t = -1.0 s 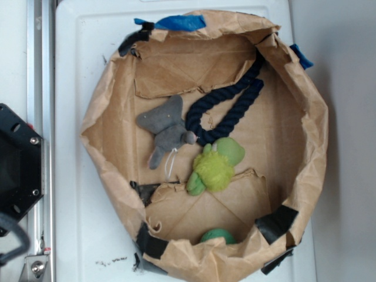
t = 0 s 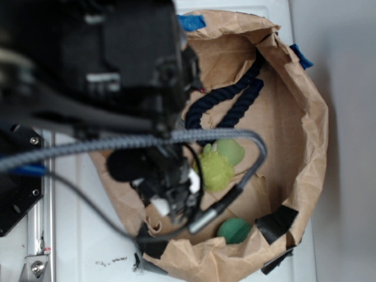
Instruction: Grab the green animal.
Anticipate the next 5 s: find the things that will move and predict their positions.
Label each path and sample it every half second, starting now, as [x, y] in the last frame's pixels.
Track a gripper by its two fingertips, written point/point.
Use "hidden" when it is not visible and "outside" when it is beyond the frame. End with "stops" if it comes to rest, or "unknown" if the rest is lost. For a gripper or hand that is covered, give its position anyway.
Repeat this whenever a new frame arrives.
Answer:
green ball: [234, 233] [236, 232] [237, 231] [238, 229] [238, 227] [234, 223] [219, 219] [199, 226] [175, 245] stops
robot's right gripper: [126, 129]/[170, 200] [155, 132]/[204, 176] [188, 146]/[236, 180] [198, 163]/[247, 190] [190, 168]/[236, 194] [187, 173]/[220, 193] [189, 177]/[215, 195] [207, 175]/[222, 198] [243, 170]/[251, 187] [230, 154]/[253, 188] [200, 160]/[242, 195]

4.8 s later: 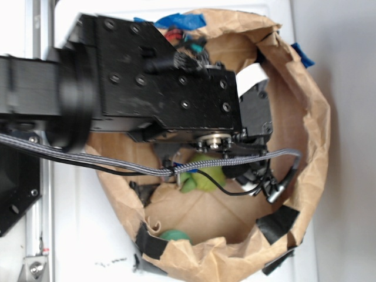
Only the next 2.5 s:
green plush animal: [210, 166] [210, 169] [210, 172] [204, 177] [207, 150] [211, 122]
grey plush elephant: [161, 132] [160, 139] [159, 147] [152, 152] [148, 148] [146, 144]
green ball: [175, 245] [175, 243] [175, 241] [175, 239] [206, 230] [236, 220]
robot's right gripper: [210, 154]/[248, 192] [198, 165]/[239, 196] [198, 174]/[236, 206] [194, 181]/[218, 209] [218, 165]/[232, 202] [236, 123]/[238, 170]

